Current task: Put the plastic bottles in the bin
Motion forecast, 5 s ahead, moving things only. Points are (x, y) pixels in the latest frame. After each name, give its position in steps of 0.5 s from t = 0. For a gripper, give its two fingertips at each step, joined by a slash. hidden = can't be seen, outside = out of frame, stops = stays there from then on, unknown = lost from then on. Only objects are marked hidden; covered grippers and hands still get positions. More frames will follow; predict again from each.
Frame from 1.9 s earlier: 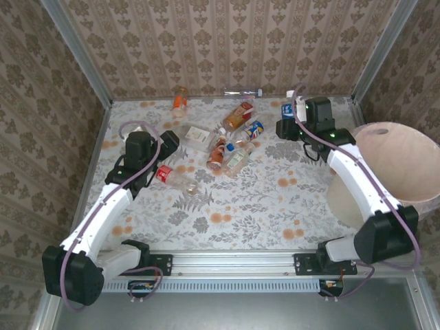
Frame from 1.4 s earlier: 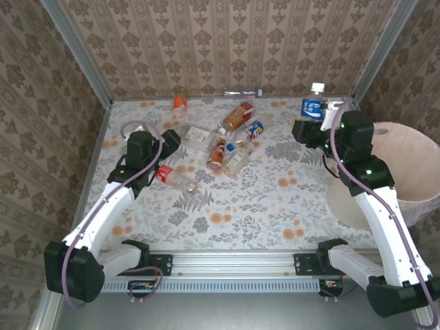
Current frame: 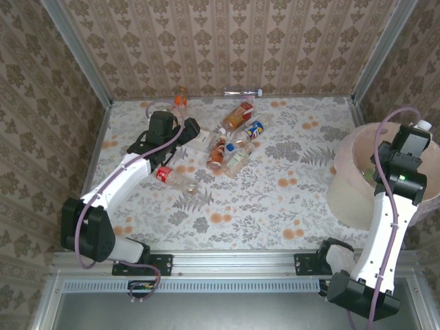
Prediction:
blue-label water bottle with white cap: (395, 153) hidden hidden hidden hidden (373, 173) stops
square clear bottle with white label: (196, 136) (196, 136) (196, 136) (196, 136) (196, 136) (196, 136) (196, 136) (197, 137) (196, 145) (197, 156) (208, 164)
brown coffee bottle: (217, 153) (217, 153) (217, 153) (217, 153) (217, 153) (217, 153) (217, 153) (217, 153) (217, 154) (220, 155) (226, 156)
clear bottle with pale green label: (237, 160) (237, 160) (237, 160) (237, 160) (237, 160) (237, 160) (237, 160) (237, 160) (237, 160) (240, 161) (246, 163)
robot's left gripper: (174, 138)/(194, 126) (175, 139)/(194, 127) (173, 140)/(193, 127) (170, 147)/(188, 132) (175, 154)/(193, 139) (176, 145)/(194, 130) (180, 142)/(197, 128) (183, 139)/(198, 125) (180, 147)/(196, 134) (176, 152)/(194, 142) (193, 157)/(212, 151)
robot's right gripper: (388, 152)/(404, 161) (384, 158)/(414, 175) (380, 152)/(411, 171) (338, 130)/(365, 139) (293, 125)/(318, 124) (279, 128)/(303, 128) (287, 133)/(313, 133) (287, 138)/(313, 137) (286, 140)/(312, 140) (274, 153)/(297, 151) (266, 152)/(289, 150)

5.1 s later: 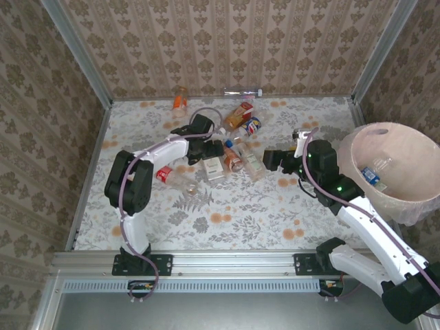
square clear bottle with white label: (212, 166) (229, 173) (228, 173) (228, 173) (229, 172) (236, 159) (277, 120) (339, 118) (390, 125) hidden hidden
brown coffee bottle: (230, 157) (247, 159) stops
clear bottle with pale green label: (252, 162) (267, 158) stops
Pepsi bottle with blue cap: (248, 129) (257, 127) stops
robot's left gripper: (199, 157)/(218, 153) (216, 167)/(235, 162) (195, 152)/(214, 140) (172, 160)/(191, 147) (171, 160)/(190, 146) (171, 160)/(189, 146) (173, 161)/(191, 147) (176, 157)/(195, 143) (179, 157)/(197, 143) (182, 155)/(201, 141) (183, 155)/(201, 142)
robot's right gripper: (266, 152)/(289, 149) (251, 167)/(274, 164) (225, 179)/(249, 176) (220, 175)/(244, 172) (219, 179)/(242, 176) (223, 172)/(243, 168) (263, 128)/(286, 124) (344, 121)/(370, 129) (374, 137)/(401, 153) (362, 137)/(391, 154) (320, 132)/(346, 138)

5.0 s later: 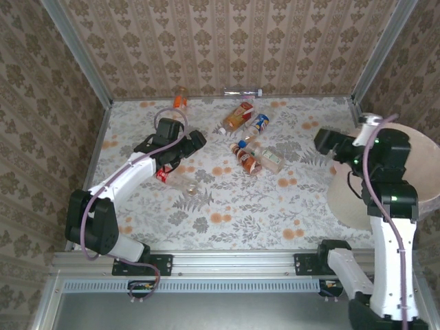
brown coffee bottle: (246, 159) (246, 159) (245, 159) (241, 159) (234, 160) (236, 156) (245, 145) (284, 122) (346, 116) (397, 133) hidden
robot's right gripper: (321, 131)/(347, 138) (267, 142)/(292, 138) (253, 161)/(276, 155) (247, 163)/(266, 156) (232, 164)/(249, 155) (229, 170)/(240, 164) (245, 159)/(257, 153) (278, 137)/(293, 133) (339, 125)/(357, 126) (391, 143)/(410, 150) (407, 166)/(435, 183)

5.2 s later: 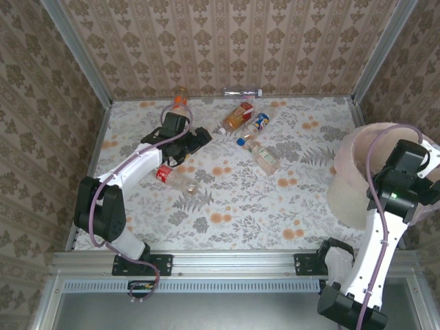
clear bottle with pale green label: (263, 157) (263, 157) (263, 157) (263, 157) (263, 157) (263, 157) (263, 157) (264, 156) (267, 151) (270, 146) (282, 121)
robot's left gripper: (189, 154)/(207, 140) (192, 155)/(211, 141) (193, 153)/(211, 140) (181, 151)/(197, 136) (175, 158)/(191, 142) (171, 160)/(186, 143) (169, 161)/(184, 144) (169, 161)/(184, 144) (171, 163)/(186, 146) stops
robot's right gripper: (411, 166)/(439, 186) (391, 150)/(423, 171) (329, 122)/(360, 130) (266, 131)/(293, 125) (250, 154)/(273, 144) (253, 159)/(275, 150) (257, 165)/(277, 156) (259, 164)/(272, 158) (262, 160)/(274, 155) (264, 157)/(276, 152) (275, 131)/(289, 128)

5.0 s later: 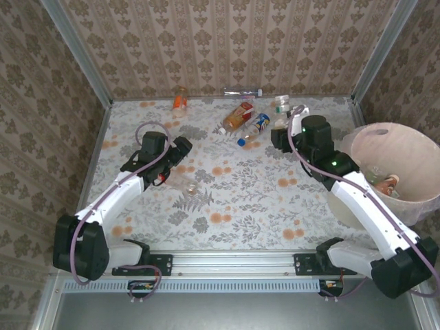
clear bottle with pale green label: (282, 121) (334, 114) (380, 125) hidden hidden hidden (402, 188) stops
robot's left gripper: (172, 163)/(187, 146) (173, 163)/(188, 146) (174, 161)/(189, 144) (180, 155)/(195, 138) (182, 154)/(197, 137) (181, 154)/(197, 138) (171, 156)/(187, 139) (152, 164)/(169, 146) (138, 174)/(153, 155) (155, 178)/(168, 158) (160, 181)/(169, 167)
robot's right gripper: (276, 130)/(290, 127) (321, 116)/(339, 118) (370, 131)/(389, 137) (399, 159)/(417, 168) (404, 169)/(439, 185) (394, 157)/(427, 177) (336, 130)/(365, 141) (290, 129)/(317, 129) (280, 131)/(307, 129) (285, 133)/(313, 132) (282, 137)/(310, 134)

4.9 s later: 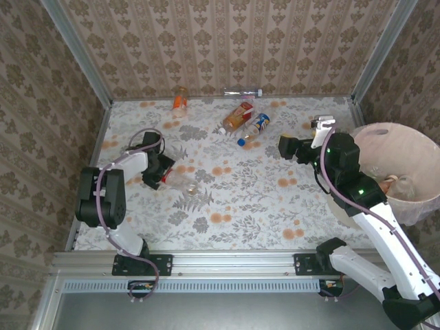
clear cola bottle with red label: (173, 178) (178, 171) (200, 158) (222, 144) (243, 131) (249, 131) (303, 121) (372, 118) (402, 133) (423, 162) hidden
robot's left gripper: (159, 183)/(169, 168) (166, 167)/(174, 156) (202, 125)/(211, 120) (238, 118)/(245, 117) (246, 117)/(251, 118) (244, 116)/(253, 117) (220, 108)/(236, 112) (214, 114)/(233, 116) (213, 116)/(231, 114) (216, 117)/(234, 113) (216, 118)/(234, 113)
robot's right gripper: (284, 136)/(312, 134) (272, 142)/(299, 138) (256, 146)/(279, 140) (234, 151)/(252, 144) (234, 143)/(246, 140) (238, 141)/(246, 138) (282, 138)/(294, 137) (364, 128)/(381, 134) (388, 149)/(405, 157) (407, 163)/(429, 175) (396, 166)/(431, 184)

